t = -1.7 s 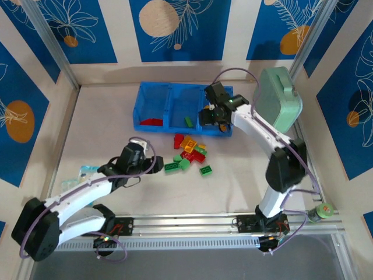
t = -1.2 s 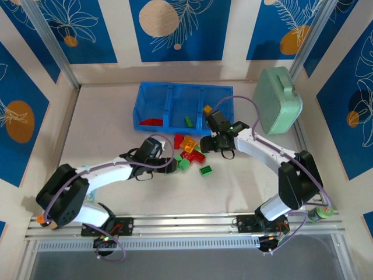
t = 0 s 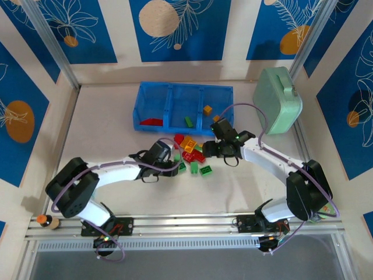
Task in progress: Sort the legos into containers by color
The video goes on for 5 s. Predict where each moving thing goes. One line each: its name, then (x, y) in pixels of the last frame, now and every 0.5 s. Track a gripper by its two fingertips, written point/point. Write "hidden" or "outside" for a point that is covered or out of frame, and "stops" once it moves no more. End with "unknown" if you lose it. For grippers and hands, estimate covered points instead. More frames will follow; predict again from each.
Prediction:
long green brick: (178, 168) hidden hidden hidden (181, 132) hidden hidden (183, 109) stops
robot's left gripper: (169, 169)/(176, 169) (165, 166)/(179, 170) (171, 163)/(183, 170) (176, 169)/(181, 173) (177, 155)/(182, 157) (178, 121)/(182, 122) (175, 115)/(186, 117) (159, 110)/(172, 112) (136, 122)/(148, 120) (129, 134)/(142, 132) (128, 152)/(140, 149)
robot's right gripper: (208, 151)/(222, 151) (208, 151)/(222, 150) (212, 152)/(226, 153) (212, 153)/(225, 154) (214, 154)/(227, 156) (212, 163)/(226, 164) (210, 166)/(224, 166) (202, 171)/(216, 169) (199, 172)/(213, 169) (200, 166)/(208, 164) (188, 124)/(196, 123)

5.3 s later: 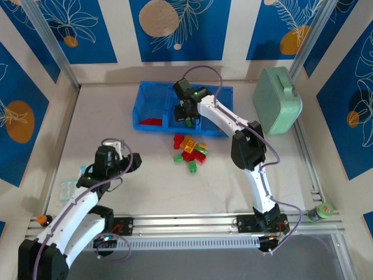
rounded green brick: (178, 159) (178, 159) (178, 159) (178, 159) hidden hidden hidden hidden (187, 120) stops
robot's left gripper: (127, 159)/(138, 157) (127, 162)/(138, 159) (136, 161)/(147, 159) (159, 155)/(171, 157) (174, 155)/(186, 158) (176, 155)/(185, 158) (178, 154)/(184, 156) (186, 121)/(192, 123) (181, 108)/(193, 112) (170, 112)/(184, 117) (151, 137)/(165, 141)
robot's right gripper: (181, 118)/(191, 116) (182, 117)/(194, 115) (182, 124)/(195, 121) (194, 128)/(208, 126) (206, 143)/(220, 143) (209, 147)/(223, 148) (210, 149)/(223, 150) (212, 153)/(225, 154) (210, 160)/(223, 160) (197, 165)/(213, 164) (187, 167)/(201, 164)

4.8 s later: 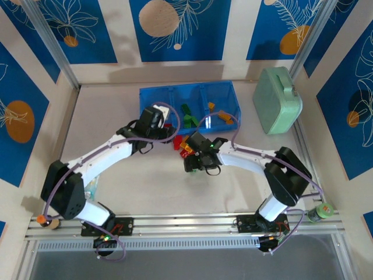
small green brick: (192, 167) (189, 166) hidden (188, 118) (189, 117) stops
robot's left gripper: (159, 127)/(172, 131) (147, 147)/(161, 150) (143, 161)/(156, 163) (138, 164)/(151, 165) (140, 164)/(153, 164) (141, 147)/(152, 144) (143, 130)/(152, 126) (143, 124)/(150, 120) (142, 120)/(149, 116) (146, 125)/(156, 122) (165, 136)/(177, 136)
robot's right gripper: (190, 167)/(205, 164) (188, 166)/(194, 165) (186, 128)/(193, 127) (182, 117)/(190, 116) (180, 120)/(194, 118) (194, 128)/(209, 127) (200, 139)/(214, 139) (201, 144)/(215, 145) stops

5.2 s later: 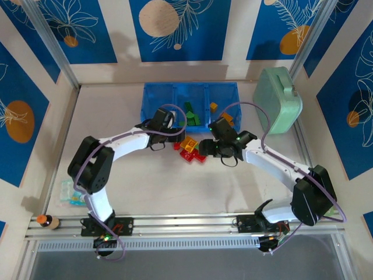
robot's left gripper: (169, 135)/(182, 135) (172, 136)/(184, 137) (174, 138)/(181, 139) (163, 120)/(171, 121) (150, 109)/(164, 109) (157, 126)/(171, 128) (164, 144)/(176, 146) (170, 151)/(178, 151) (172, 145)/(179, 146) (173, 142)/(182, 144) (174, 141)/(182, 143)
robot's right gripper: (204, 150)/(218, 150) (206, 152)/(220, 153) (208, 151)/(222, 152) (207, 152)/(221, 153) (204, 154)/(218, 155) (202, 158)/(216, 158) (200, 158)/(214, 158) (200, 158)/(215, 158) (201, 157)/(215, 157) (203, 157)/(217, 157) (204, 157)/(218, 158)

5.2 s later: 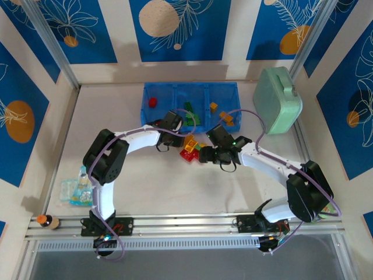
robot's left gripper: (174, 141)/(181, 142) (171, 135)/(177, 136) (151, 113)/(158, 113) (151, 109)/(164, 109) (146, 140)/(159, 140) (141, 158)/(154, 157) stops
robot's right gripper: (204, 157)/(218, 158) (204, 157)/(218, 158) (204, 158)/(218, 158) (203, 158)/(218, 159) (196, 147)/(211, 146) (187, 143)/(198, 142) (184, 144)/(197, 142) (186, 147)/(200, 144) (188, 146)/(200, 144) (190, 147)/(199, 145) (189, 142)/(198, 140)

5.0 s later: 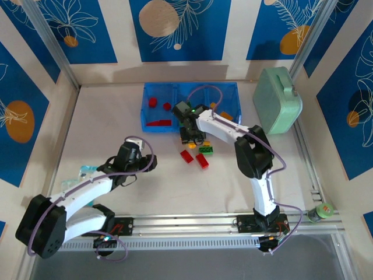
square yellow brick: (192, 143) (216, 125) (224, 118) (222, 120) (221, 120) (220, 121) (220, 121) (220, 121) (220, 121) (220, 121) (216, 121)
long yellow brick: hidden (187, 139) (187, 139) (187, 139) (187, 139) (187, 139) (188, 140) (191, 138) (210, 104) hidden (222, 120)
yellow rectangular brick: (226, 117) (226, 117) (226, 117) hidden hidden (226, 110) stops
robot's left gripper: (142, 159)/(154, 159) (147, 157)/(159, 158) (152, 160)/(163, 161) (158, 152)/(170, 154) (172, 141)/(184, 144) (177, 136)/(190, 140) (183, 139)/(193, 143) (188, 140)/(193, 143) (206, 110)/(211, 113) (214, 107)/(223, 111) (204, 113)/(215, 118)
robot's right gripper: (189, 141)/(198, 140) (217, 115)/(226, 117) (221, 117)/(230, 119) (216, 114)/(229, 116) (210, 130)/(225, 131) (216, 142)/(231, 144) (217, 143)/(231, 145) (227, 142)/(241, 146) (225, 153)/(239, 157) (227, 155)/(242, 160) (220, 157)/(235, 161)

